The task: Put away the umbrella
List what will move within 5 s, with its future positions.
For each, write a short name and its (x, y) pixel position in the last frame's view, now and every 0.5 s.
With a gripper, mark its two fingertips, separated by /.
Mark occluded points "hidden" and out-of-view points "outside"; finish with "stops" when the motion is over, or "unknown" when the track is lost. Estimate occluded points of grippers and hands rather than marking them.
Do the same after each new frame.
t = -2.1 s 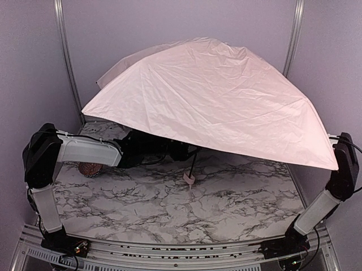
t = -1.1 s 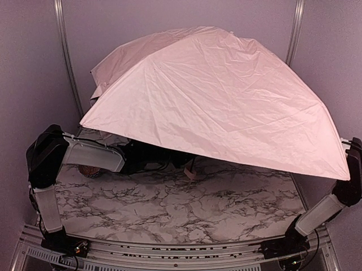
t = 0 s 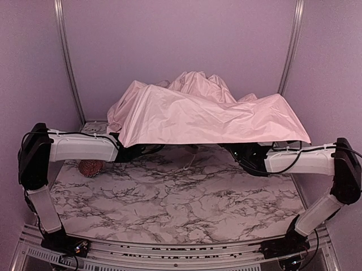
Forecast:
pink folding umbrella: (206, 112) (220, 101) (242, 84) (251, 82) (248, 92) (244, 102) (243, 105) (233, 128) (211, 156) (193, 173) (187, 179)
robot's left gripper: (197, 121)/(198, 121) (196, 129)/(200, 131) (194, 169)/(198, 177) (177, 164)/(177, 176) (175, 168)/(178, 183) (192, 176)/(195, 190) (192, 179)/(192, 179) (188, 142)/(188, 142) (188, 145)/(188, 145) (186, 142)/(187, 145) (165, 108)/(180, 122)
robot's right gripper: (192, 114)/(195, 114) (201, 111)/(204, 111) (246, 82)/(249, 83) (237, 97)/(239, 95) (234, 92)/(235, 89) (234, 91)/(234, 88) (234, 90)/(234, 88) (216, 137)/(215, 133) (204, 194)/(204, 189) (198, 207)/(198, 203) (199, 206)/(199, 203)

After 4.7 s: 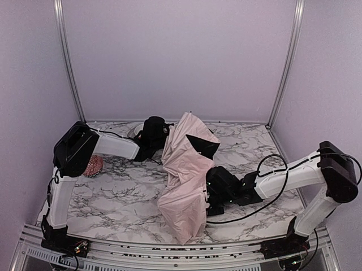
pink folding umbrella: (188, 178) (187, 181) (188, 184) (187, 184) (183, 179) (182, 178) (178, 178) (181, 182) (183, 182) (183, 179) (182, 176)
robot's left gripper: (182, 128)/(187, 137) (152, 101)/(169, 112) (155, 117)/(160, 148) (175, 172)/(171, 193) (164, 169)/(159, 199) (168, 176)/(168, 176) (160, 176)/(161, 176) (172, 180)/(172, 181) (177, 166)/(177, 166) (175, 166)/(175, 166) (173, 167)/(173, 167)
robot's right gripper: (199, 207)/(198, 203) (199, 206)/(199, 202) (200, 201)/(200, 197) (199, 200)/(199, 196) (195, 194)/(195, 190) (193, 194)/(193, 188) (199, 192)/(202, 166) (195, 148)/(199, 132) (177, 180)/(179, 175) (186, 183)/(187, 178) (197, 146)/(202, 134)

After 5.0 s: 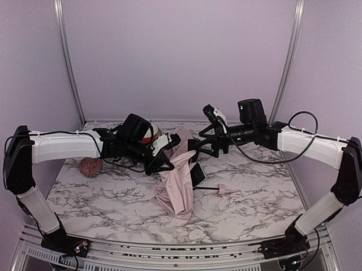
robot's left gripper: (173, 167)/(173, 167) (173, 171)/(173, 172) (170, 165)/(174, 176) (168, 179)/(170, 205) (170, 189)/(169, 214) (172, 190)/(172, 190) (181, 173)/(181, 173) (172, 167)/(172, 167) (172, 176)/(172, 176) (173, 172)/(173, 172) (171, 166)/(174, 173)
robot's right gripper: (194, 148)/(199, 136) (185, 164)/(187, 157) (188, 165)/(188, 165) (190, 158)/(190, 158) (190, 159)/(190, 159) (191, 159)/(191, 159) (188, 181)/(188, 181) (188, 195)/(188, 195) (195, 187)/(196, 184) (176, 182)/(178, 172) (178, 181)/(178, 181)

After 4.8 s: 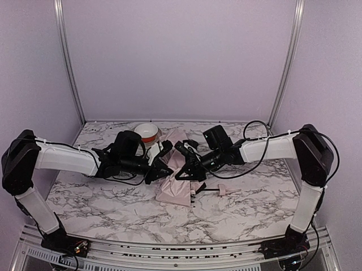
robot's left gripper: (172, 171)/(172, 171) (163, 140)/(171, 149) (173, 158)/(180, 161) (175, 164)/(179, 167) (168, 158)/(177, 162) (172, 158)/(177, 179) (170, 179)/(170, 200) (172, 187)/(172, 199) (177, 195)/(177, 201) (174, 197)/(175, 202) (174, 198)/(175, 202)
robot's right gripper: (176, 178)/(176, 178) (180, 184)/(180, 184) (178, 175)/(178, 175) (179, 167)/(179, 167) (182, 181)/(182, 181) (181, 182)/(181, 182) (181, 183)/(181, 183) (181, 183)/(182, 182) (204, 150)/(206, 147) (204, 174)/(206, 161) (190, 208)/(188, 185)

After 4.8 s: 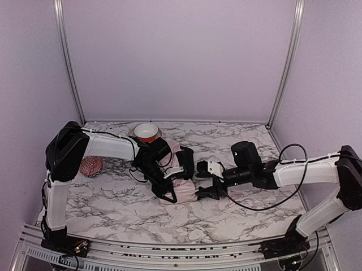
robot's left gripper: (174, 198)/(175, 203) (173, 201)/(174, 204) (173, 200)/(175, 204) (166, 172)/(171, 182) (157, 174)/(161, 194) (171, 185)/(170, 206) (174, 194)/(174, 202) (173, 198)/(173, 204) stops
robot's right gripper: (196, 193)/(197, 176) (188, 205)/(186, 184) (187, 202)/(185, 193) (188, 204)/(187, 198) (185, 202)/(185, 198) (185, 203)/(185, 201) (185, 201)/(185, 198) (199, 178)/(201, 175) (200, 198)/(200, 197) (189, 195)/(189, 195) (181, 195)/(182, 195)

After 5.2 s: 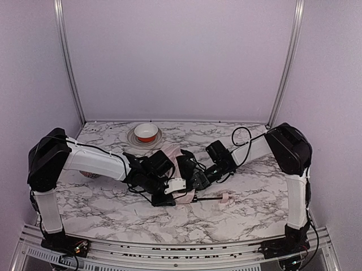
pink folding umbrella: (183, 180) (184, 179) (184, 181) (184, 181) (184, 182) (184, 181) (183, 182) (183, 183) (186, 183) (193, 182) (196, 181)
robot's left gripper: (174, 200)/(174, 205) (178, 201)/(178, 205) (179, 204)/(180, 207) (179, 204)/(180, 207) (179, 204)/(179, 208) (162, 182)/(166, 195) (163, 190)/(164, 207) (172, 192)/(172, 210) (172, 198)/(172, 203) (181, 197)/(182, 202) (184, 195)/(185, 199)
robot's right gripper: (186, 190)/(187, 190) (205, 169)/(208, 166) (192, 204)/(192, 185) (191, 204)/(189, 187) (191, 203)/(190, 194) (191, 205)/(190, 198) (187, 207)/(187, 202) (186, 209)/(185, 207) (187, 207)/(187, 204) (199, 189)/(200, 179) (200, 206)/(201, 187)

